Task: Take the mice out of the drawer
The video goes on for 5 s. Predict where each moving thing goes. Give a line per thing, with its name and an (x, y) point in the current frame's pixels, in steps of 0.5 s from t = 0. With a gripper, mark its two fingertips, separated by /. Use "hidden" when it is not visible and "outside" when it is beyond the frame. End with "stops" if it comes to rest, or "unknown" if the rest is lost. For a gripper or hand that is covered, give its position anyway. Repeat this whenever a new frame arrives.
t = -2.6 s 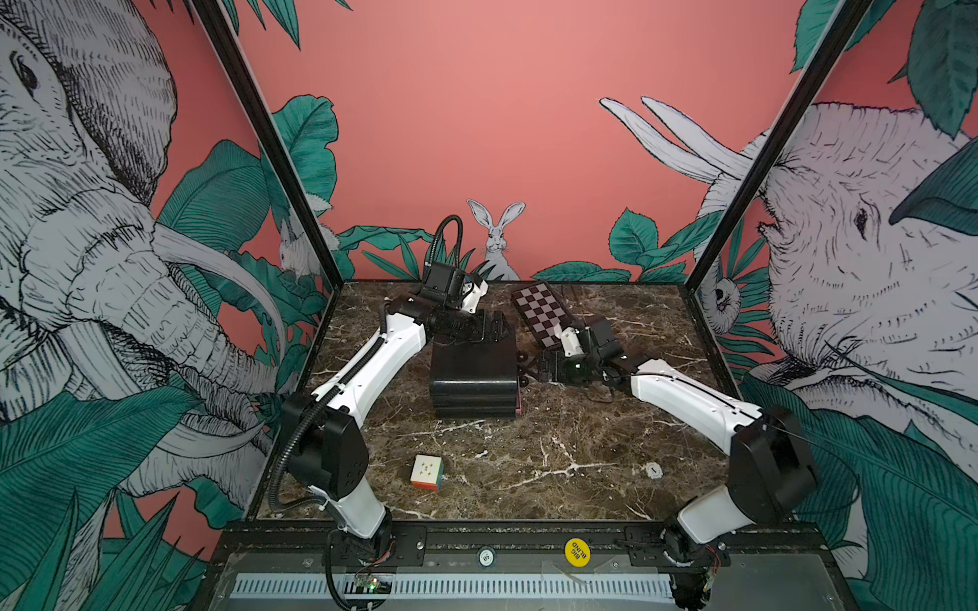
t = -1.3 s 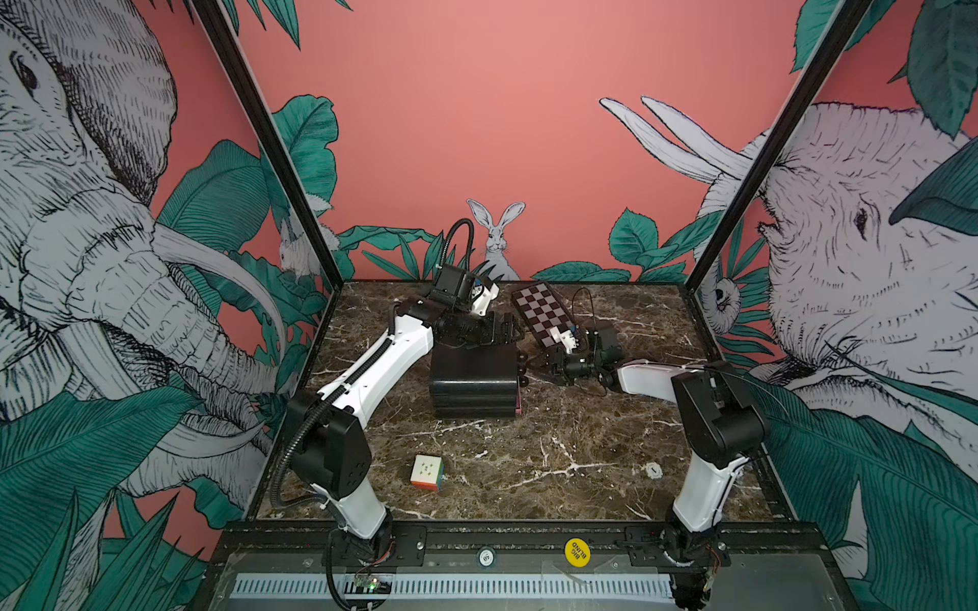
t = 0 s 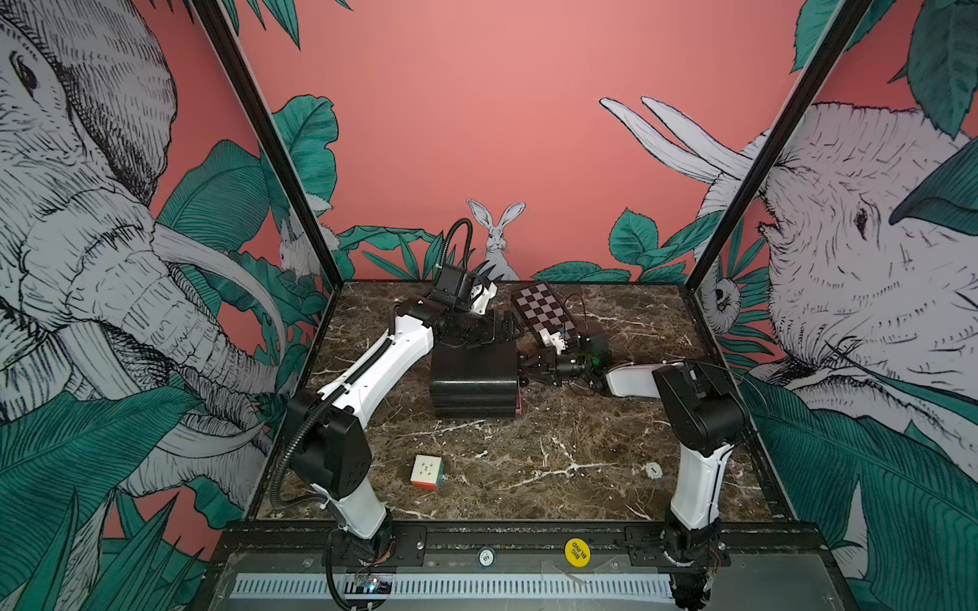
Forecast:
pink drawer: (492, 371) (516, 371) (539, 373) stops
black computer mouse: hidden (510, 383) (530, 383) (533, 385) (542, 387) (550, 390) stops
black computer mouse: hidden (512, 356) (529, 357) (532, 360) (539, 362) stops
right gripper: (521, 374)/(521, 367) (547, 371)/(547, 365) (570, 377)/(570, 371) (573, 377)/(573, 371) (580, 362)/(580, 355) (572, 350)/(572, 339) (550, 364)/(552, 352) (545, 378)/(554, 366) (541, 386)/(555, 373) (539, 390)/(557, 378) (540, 393)/(559, 381)

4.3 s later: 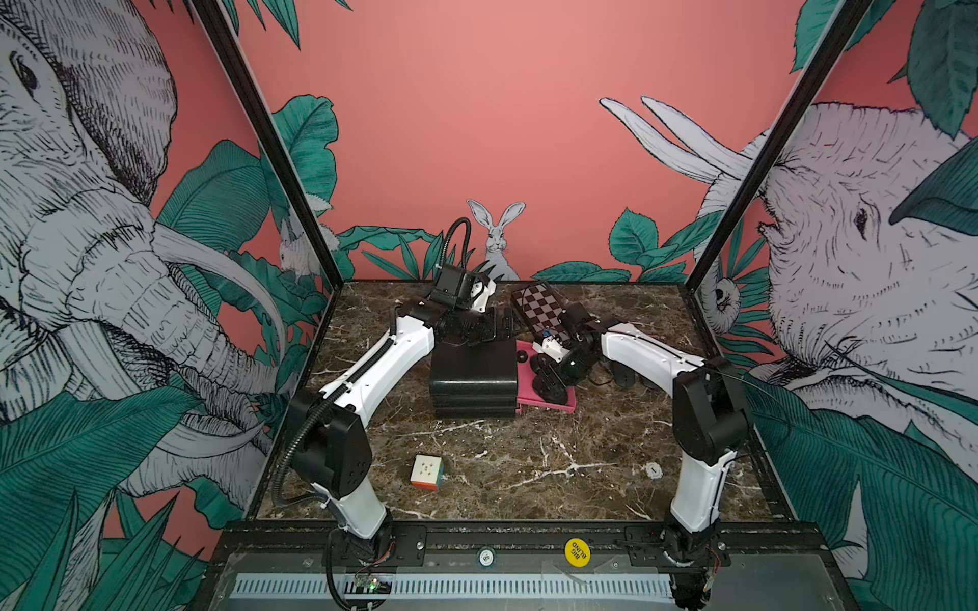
black computer mouse: (550, 390) (550, 390) (551, 390) (564, 380) (611, 387) (653, 412) (666, 420) stops
right gripper: (539, 388)/(556, 376) (539, 393)/(559, 380) (542, 394)/(559, 381) (555, 385)/(572, 374) (601, 389)/(620, 382) (640, 412)/(663, 408) (654, 419)/(678, 415) (650, 419)/(677, 415) (628, 390)/(645, 383) (601, 354)/(606, 342) (572, 343)/(572, 329)

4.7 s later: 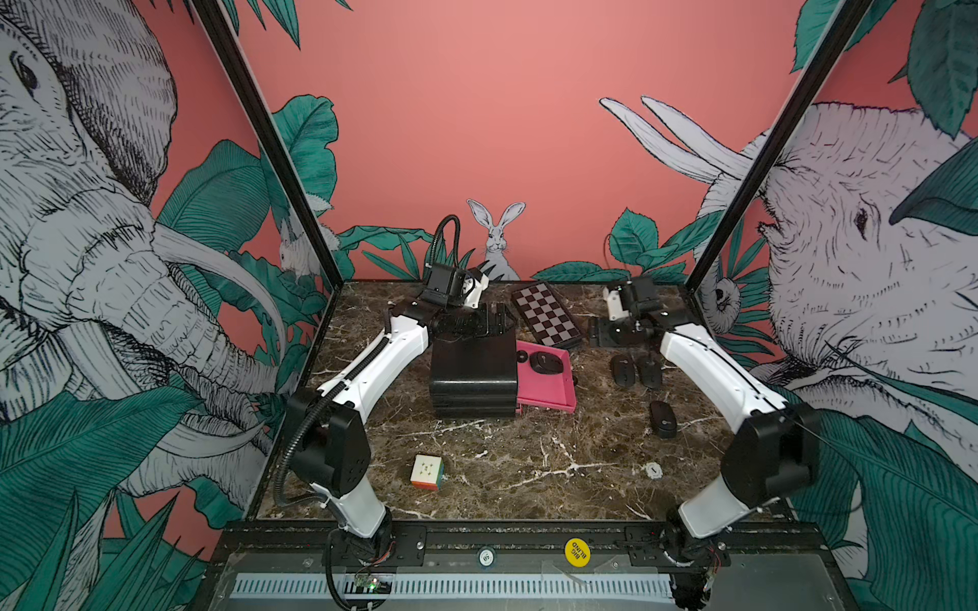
black computer mouse: (546, 364) (546, 364) (546, 364) (546, 364) (546, 364) (546, 367) (549, 374) (555, 380) stops
right gripper: (590, 339)/(590, 325) (560, 345)/(560, 331) (541, 345)/(541, 331) (542, 353)/(542, 338) (536, 366)/(538, 349) (533, 366)/(535, 351) (536, 361)/(540, 349) (547, 359)/(552, 347) (543, 372)/(565, 370) (541, 377)/(570, 379) (542, 377)/(569, 380)

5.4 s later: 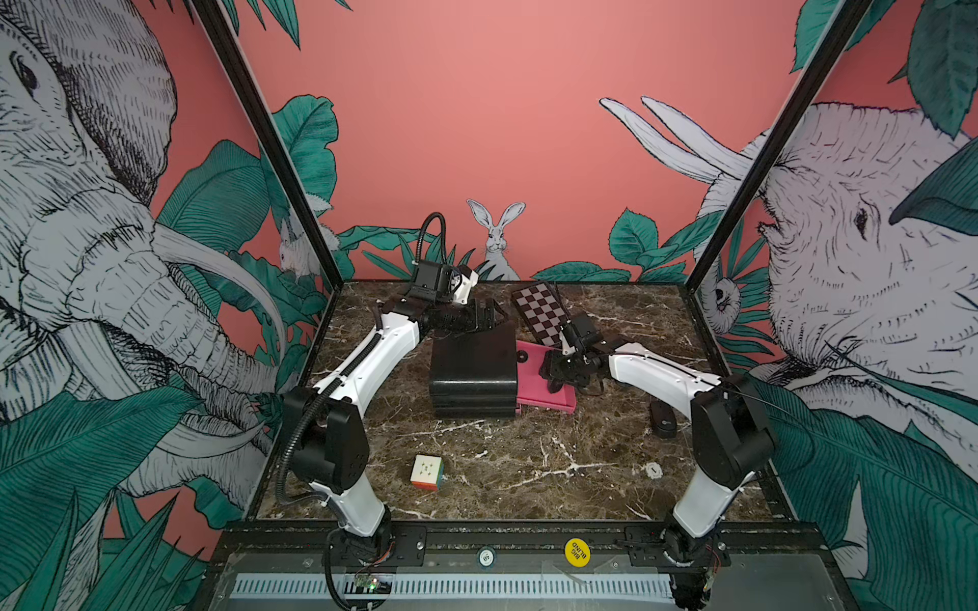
black computer mouse: (556, 379) (548, 376) (555, 379) (556, 379) (553, 375) (549, 372) (547, 370) (546, 373) (546, 376) (580, 364) (616, 404)
right gripper: (542, 377)/(569, 380) (528, 369)/(560, 376) (541, 376)/(569, 379) (544, 382)/(570, 388) (540, 376)/(567, 382) (536, 371)/(564, 376) (533, 368)/(562, 371) (533, 374)/(559, 372) (535, 376)/(558, 373) (568, 364)/(592, 362) (604, 403)/(628, 402)

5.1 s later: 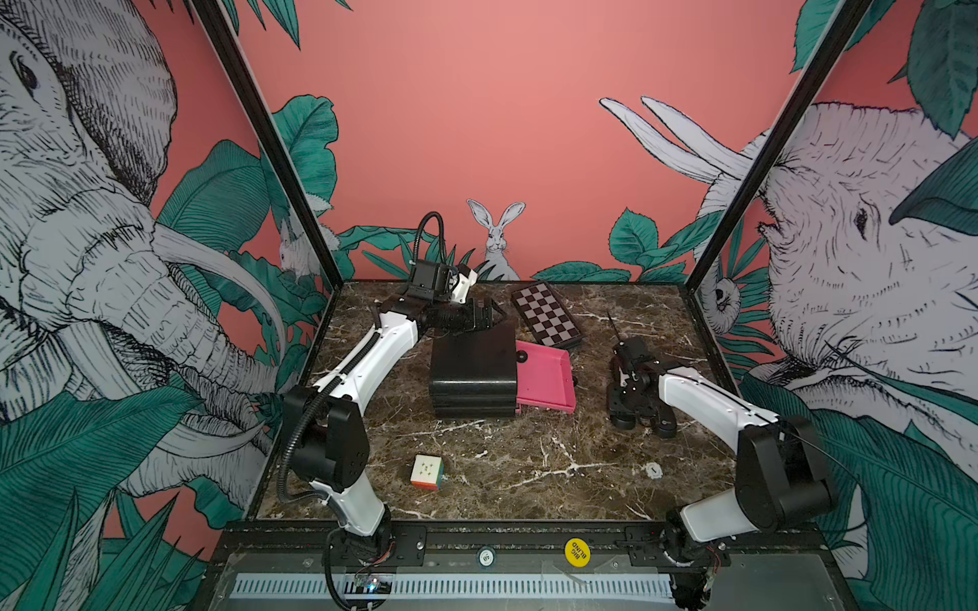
left gripper: (506, 319)/(504, 310) (505, 319)/(503, 310) (503, 320)/(502, 311) (503, 321)/(501, 312) (503, 321)/(501, 312) (472, 313)/(471, 304) (446, 319)/(445, 310) (446, 328)/(445, 319) stops
right gripper: (608, 409)/(633, 408) (615, 413)/(639, 412) (616, 416)/(642, 414) (614, 410)/(642, 409) (613, 374)/(630, 377) (575, 373)/(579, 360) (584, 371)/(588, 360) (582, 384)/(584, 375) (575, 386)/(577, 377) (566, 381)/(568, 372) (562, 376)/(564, 367)

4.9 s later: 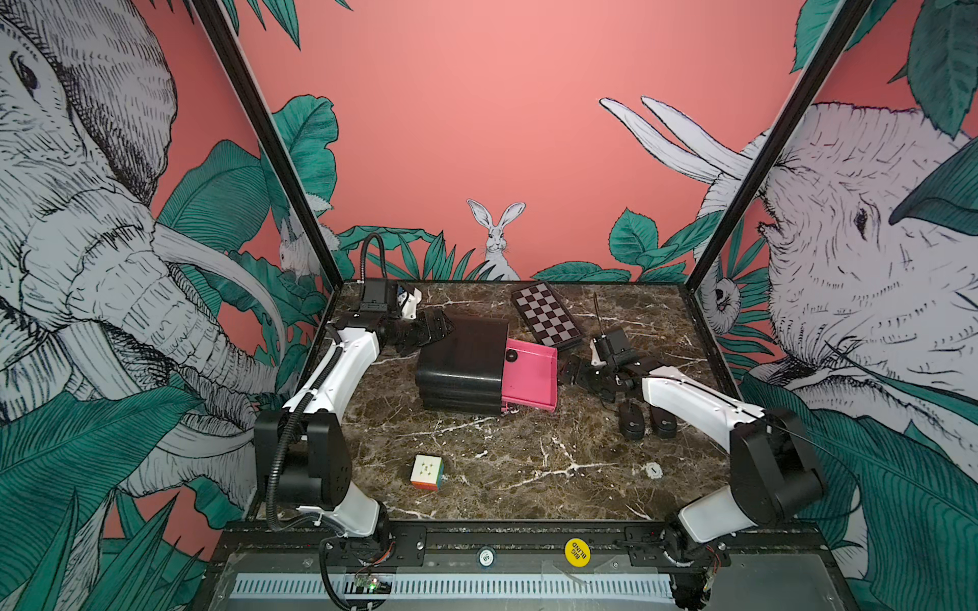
right gripper: (559, 377)/(561, 368) (575, 373)/(578, 364) (575, 394)/(576, 383) (569, 396)/(569, 386) (549, 379)/(552, 371) (565, 365)/(568, 356) (586, 371)/(589, 361) (588, 380)/(590, 371) (585, 392)/(586, 382) (579, 396)/(579, 385) (573, 391)/(573, 380)

